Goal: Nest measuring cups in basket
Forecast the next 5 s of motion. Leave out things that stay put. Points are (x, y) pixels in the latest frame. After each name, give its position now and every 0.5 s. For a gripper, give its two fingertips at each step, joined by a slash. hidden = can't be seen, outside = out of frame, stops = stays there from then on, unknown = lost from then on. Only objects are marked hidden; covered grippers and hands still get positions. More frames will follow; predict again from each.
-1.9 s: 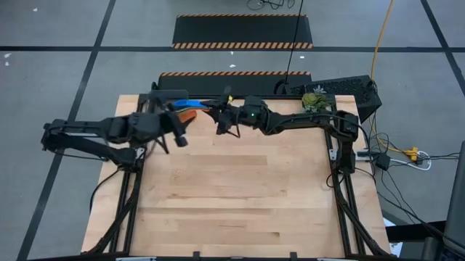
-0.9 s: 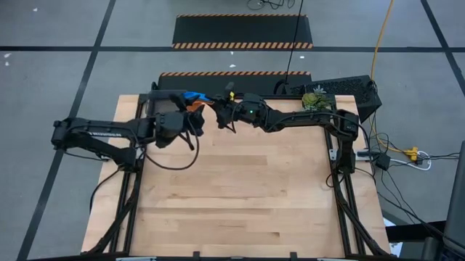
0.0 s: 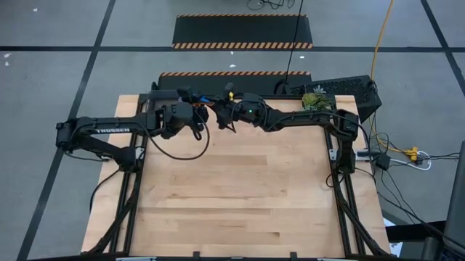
multicolored measuring cup set: (194, 102) (193, 102) (192, 102) (189, 101) (182, 100) (175, 101) (168, 101) (163, 99) (161, 96) (163, 99) (163, 100)
robot's left gripper: (203, 93)/(205, 100) (203, 95)/(204, 99) (203, 96)/(204, 99) (200, 94)/(201, 98) (191, 90)/(192, 93) (182, 92)/(184, 96) (175, 90)/(177, 93) (168, 89)/(170, 91) (166, 86)/(168, 88) (169, 88)/(171, 91) (169, 88)/(171, 92)
robot's right gripper: (203, 103)/(204, 99) (203, 103)/(204, 100) (203, 103)/(204, 100) (204, 103)/(206, 92) (217, 97)/(220, 85) (238, 107)/(242, 95) (244, 112)/(249, 100) stops

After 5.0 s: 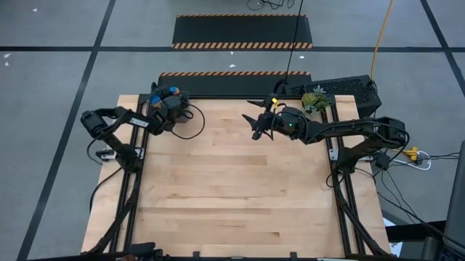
multicolored measuring cup set: (163, 100) (163, 99) (164, 99) (165, 99) (166, 99) (169, 99) (171, 100) stops
robot's left gripper: (169, 88)/(171, 92) (170, 90)/(171, 94) (169, 89)/(172, 95) (168, 86)/(172, 93) (170, 87)/(174, 95) (170, 87)/(176, 95) (172, 88)/(177, 96) (173, 88)/(179, 96) (168, 81)/(176, 88) (153, 66)/(164, 68) (148, 68)/(157, 71)
robot's right gripper: (242, 114)/(247, 101) (242, 114)/(247, 101) (242, 114)/(246, 101) (242, 114)/(246, 101) (242, 114)/(247, 101) (242, 114)/(247, 101) (242, 114)/(247, 101) (242, 114)/(247, 101) (237, 114)/(243, 101) (232, 115)/(237, 102) (234, 118)/(238, 105)

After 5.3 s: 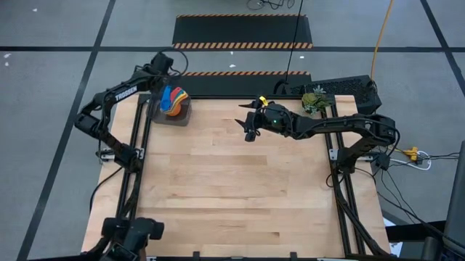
robot's left gripper: (152, 74)/(158, 75) (155, 80)/(158, 81) (163, 85)/(165, 86) (168, 88)/(170, 89) (168, 88)/(170, 89) (166, 84)/(169, 85) (163, 85)/(165, 86) (158, 87)/(167, 90) (160, 79)/(169, 82) (165, 84)/(173, 88) (162, 85)/(170, 88)

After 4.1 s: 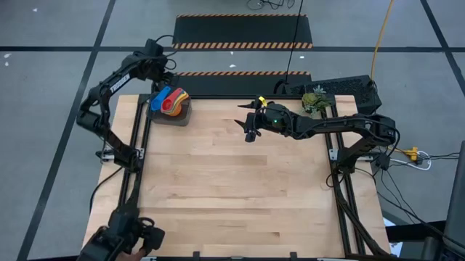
robot's left gripper: (161, 78)/(170, 81) (165, 83)/(173, 88) (162, 86)/(169, 89) (160, 85)/(169, 89) (159, 84)/(169, 89) (160, 88)/(170, 93) (161, 89)/(169, 94) (162, 90)/(167, 93) (162, 89)/(166, 92) (162, 86)/(166, 89) (168, 83)/(172, 86)

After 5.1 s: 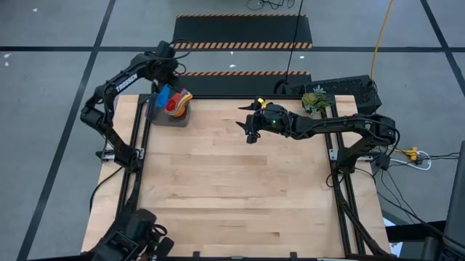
robot's left gripper: (168, 81)/(173, 84) (176, 84)/(181, 88) (177, 86)/(182, 89) (176, 82)/(185, 88) (176, 85)/(186, 94) (175, 90)/(185, 99) (179, 92)/(189, 103) (179, 94)/(188, 105) stops

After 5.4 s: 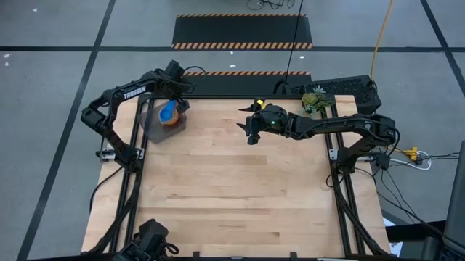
multicolored measuring cup set: (169, 112) (169, 112) (169, 112) (167, 113) (169, 112) (165, 120) (165, 122) (166, 123) (168, 123) stops
robot's left gripper: (177, 94)/(185, 107) (172, 93)/(182, 105) (169, 94)/(179, 103) (171, 99)/(176, 102) (174, 97)/(178, 101) (170, 104)/(174, 108) (167, 109)/(171, 113) (167, 108)/(172, 112) (166, 106)/(174, 114) (157, 105)/(166, 112) (157, 140)/(160, 144)
robot's right gripper: (236, 123)/(238, 110) (236, 123)/(238, 110) (236, 123)/(238, 110) (236, 123)/(238, 110) (236, 123)/(238, 110) (236, 123)/(238, 110) (236, 124)/(238, 111) (236, 124)/(238, 111) (232, 126)/(235, 112) (229, 130)/(231, 116) (230, 131)/(231, 117)

